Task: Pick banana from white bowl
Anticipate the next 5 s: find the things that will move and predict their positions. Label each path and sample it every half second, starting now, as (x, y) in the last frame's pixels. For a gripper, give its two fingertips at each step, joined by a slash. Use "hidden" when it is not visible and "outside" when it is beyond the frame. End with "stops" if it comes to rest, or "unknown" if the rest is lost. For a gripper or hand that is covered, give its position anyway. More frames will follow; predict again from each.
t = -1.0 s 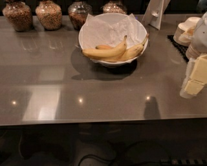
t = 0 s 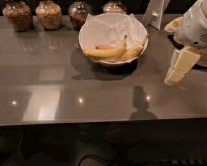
robot gripper: (165, 29)/(168, 83) (145, 21)/(151, 73) (133, 16)/(142, 67) (126, 14)/(136, 65) (118, 11)/(129, 62) (108, 31)/(118, 59) (106, 40)/(115, 61) (106, 43)/(115, 63) (107, 44)/(115, 63) (109, 44)/(117, 61) (109, 41)/(118, 59)

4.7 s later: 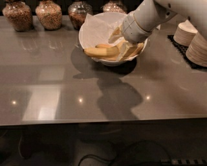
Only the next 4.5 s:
robot gripper: (109, 42)/(117, 61) (109, 40)/(118, 59) (110, 39)/(119, 58) (110, 38)/(119, 58) (110, 39)/(119, 58) (108, 41)/(117, 59) (106, 43)/(115, 60) (107, 45)/(115, 58) stops

